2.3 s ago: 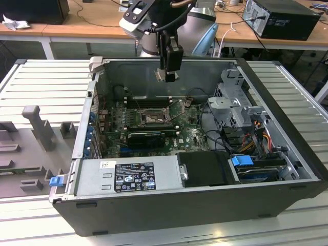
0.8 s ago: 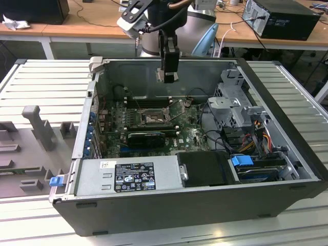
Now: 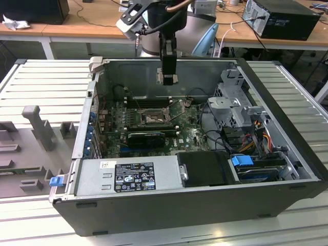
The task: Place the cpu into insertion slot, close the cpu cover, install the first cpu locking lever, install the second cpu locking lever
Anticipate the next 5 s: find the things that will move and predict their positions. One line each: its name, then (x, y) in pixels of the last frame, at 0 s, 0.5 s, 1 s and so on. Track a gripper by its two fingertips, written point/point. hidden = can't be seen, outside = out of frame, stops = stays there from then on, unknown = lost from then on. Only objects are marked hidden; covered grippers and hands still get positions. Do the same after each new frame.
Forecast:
silver CPU chip: (167, 77) (167, 78) (167, 78) (166, 79) (166, 81) (166, 83) (166, 84) (166, 86) (166, 88) (165, 90) (164, 92)
gripper: (168, 86)/(167, 75) (168, 86)/(167, 76) (168, 87)/(166, 76) (168, 88)/(166, 77) (168, 89)/(166, 78) (167, 91)/(166, 80) (167, 92)/(165, 81) (167, 94)/(165, 83) (167, 96)/(165, 85) (167, 97)/(165, 86) (165, 99)/(163, 88)

